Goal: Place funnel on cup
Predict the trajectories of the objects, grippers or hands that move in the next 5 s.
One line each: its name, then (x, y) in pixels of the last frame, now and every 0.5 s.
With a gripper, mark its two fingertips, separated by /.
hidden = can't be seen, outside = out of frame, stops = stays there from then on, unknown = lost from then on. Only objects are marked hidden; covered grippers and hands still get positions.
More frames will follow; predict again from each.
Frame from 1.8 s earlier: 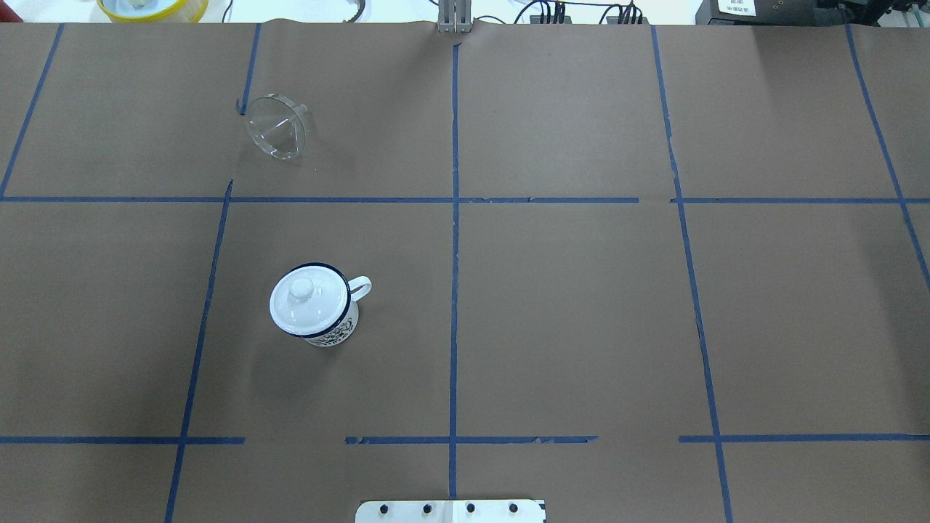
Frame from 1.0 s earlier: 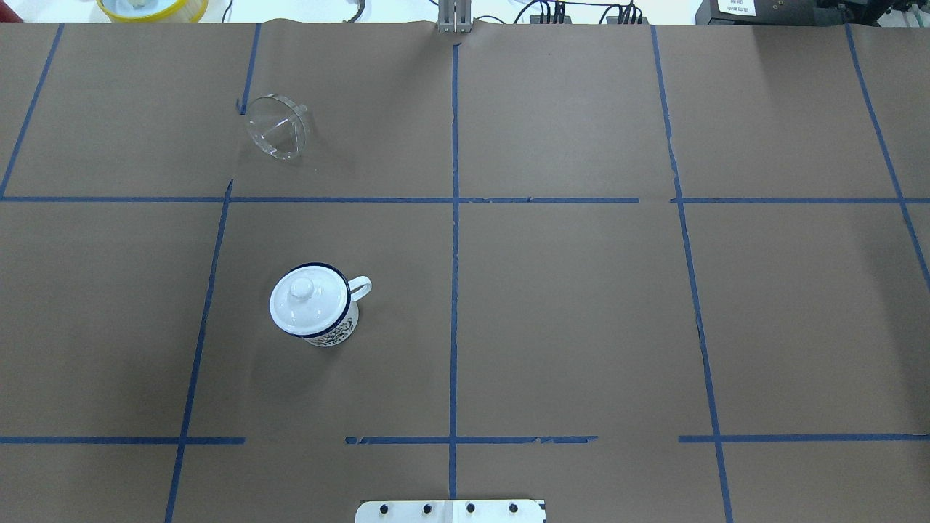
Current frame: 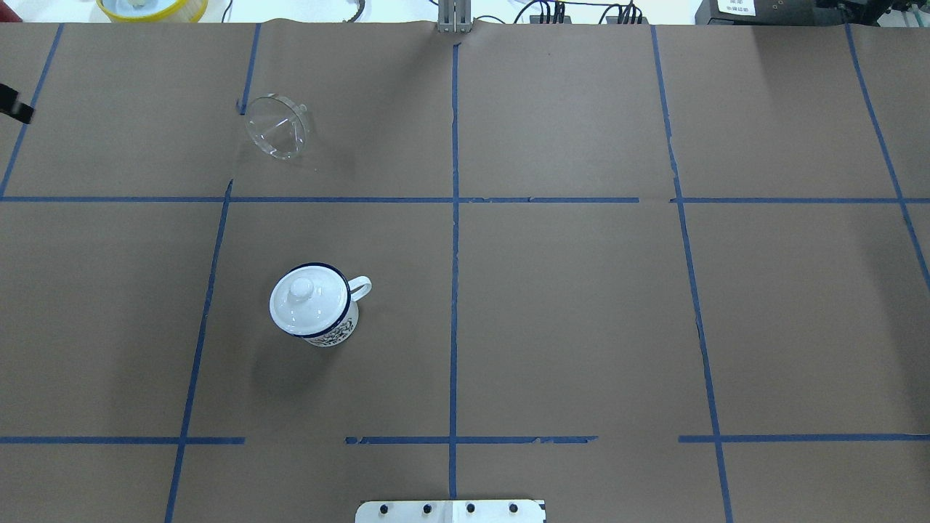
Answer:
robot's left gripper: outside/(30, 119) (175, 168)/(234, 165) (251, 238)/(310, 231) (270, 287)/(332, 279) (270, 288)/(323, 281) (271, 288)/(322, 281) (277, 288)/(326, 281) (285, 287)/(325, 281) (288, 288)/(319, 284) stops

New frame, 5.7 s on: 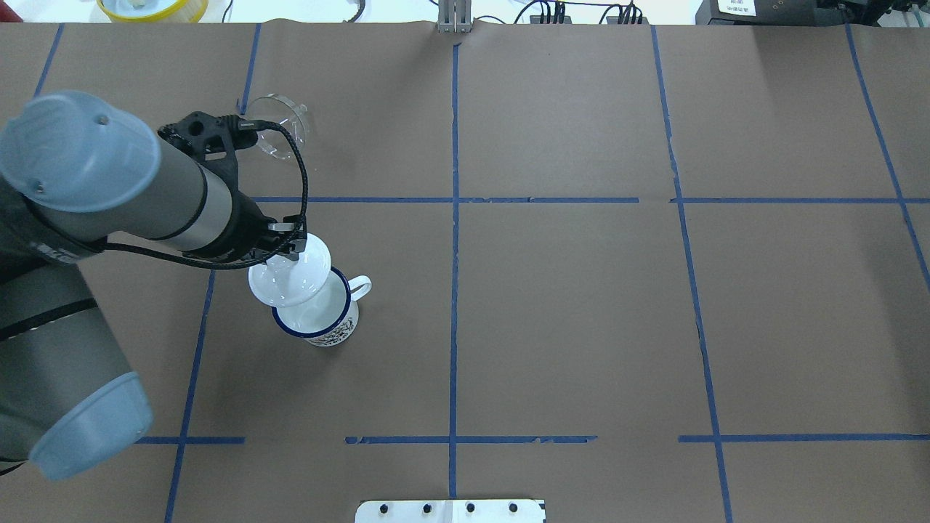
white lid with knob: (289, 270) (265, 299) (240, 327) (230, 343) stops
clear glass funnel: (278, 126) (278, 126) (278, 126) (278, 126) (278, 126) (278, 126) (278, 126) (278, 126) (278, 126) (273, 120) (267, 100)
robot's left gripper: (268, 258)/(293, 255) (200, 271)/(226, 269) (201, 320)/(223, 317) (212, 335)/(233, 333) (205, 332)/(243, 329) (183, 289)/(240, 284) (210, 217)/(251, 183) (278, 159)/(295, 112) (275, 134)/(285, 87) (273, 108)/(276, 89) (264, 73)/(264, 70)

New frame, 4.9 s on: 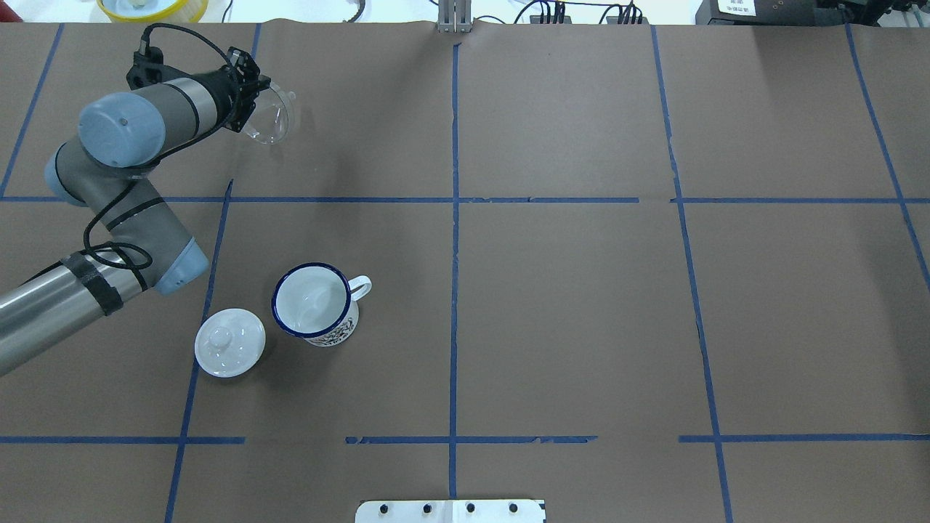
clear glass funnel: (267, 113) (271, 75) (252, 84) (231, 144) (232, 224) (263, 253) (295, 282) (307, 298) stops
robot's left gripper: (266, 83)/(266, 81) (273, 37)/(273, 34) (260, 27)/(261, 24) (255, 134)/(257, 131) (277, 191)/(280, 189) (323, 230)/(325, 229) (334, 265)/(337, 264) (336, 283)/(338, 282) (334, 287)/(341, 284) (303, 285)/(356, 266) (163, 186)/(229, 180)

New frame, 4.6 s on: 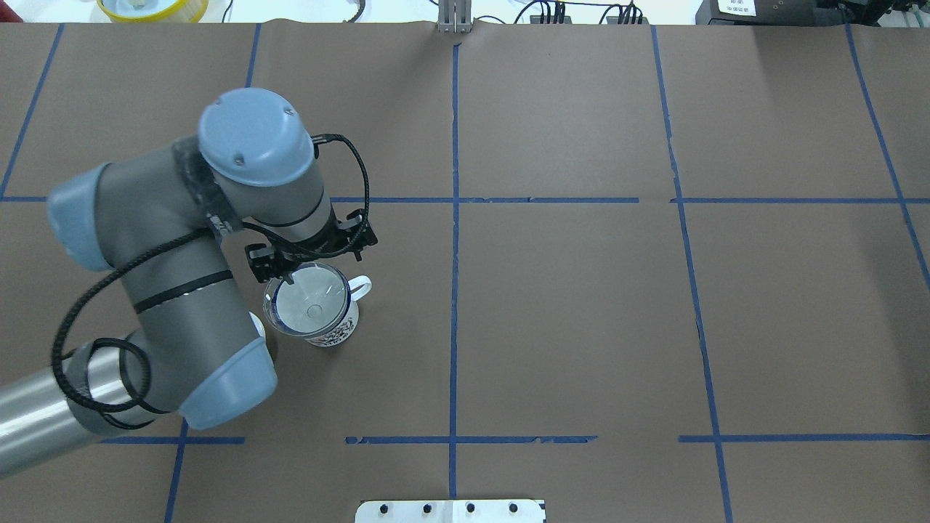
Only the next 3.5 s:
robot's left gripper: (291, 275)/(350, 256) (131, 172)/(198, 170) outside outside outside outside stops

